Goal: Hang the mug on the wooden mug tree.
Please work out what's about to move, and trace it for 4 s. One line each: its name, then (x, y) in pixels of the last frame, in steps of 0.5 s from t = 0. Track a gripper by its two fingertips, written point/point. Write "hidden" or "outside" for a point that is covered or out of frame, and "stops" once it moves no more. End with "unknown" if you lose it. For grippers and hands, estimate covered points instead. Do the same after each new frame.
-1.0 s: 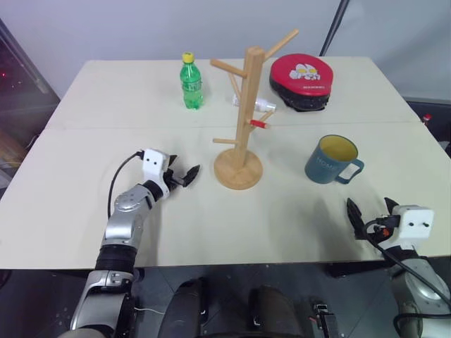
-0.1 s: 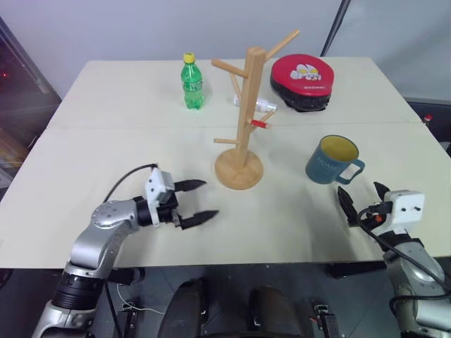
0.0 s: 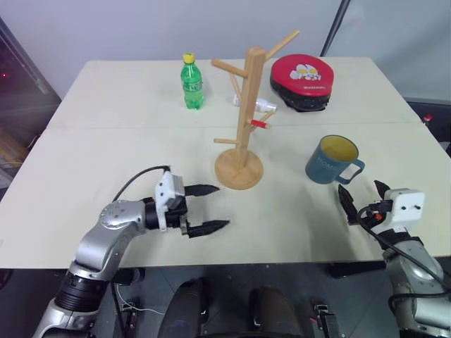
blue mug with yellow interior: (333, 160) (331, 159) (330, 159) (326, 167) (278, 165) (253, 154) (243, 151) (245, 149) (247, 149)
left gripper: (219, 189)/(230, 222) (228, 189)/(238, 224) (236, 189)/(246, 226) (238, 187)/(248, 225) (223, 179)/(235, 212) (212, 163)/(225, 195) (201, 148)/(217, 181) (184, 140)/(204, 165) (164, 136)/(188, 153)
right gripper: (339, 184)/(374, 180) (340, 180)/(374, 177) (340, 176)/(374, 175) (346, 172)/(356, 171) (300, 150)/(304, 146) (272, 133)/(277, 126) (258, 128)/(263, 119) (272, 133)/(290, 111) (304, 137)/(330, 120)

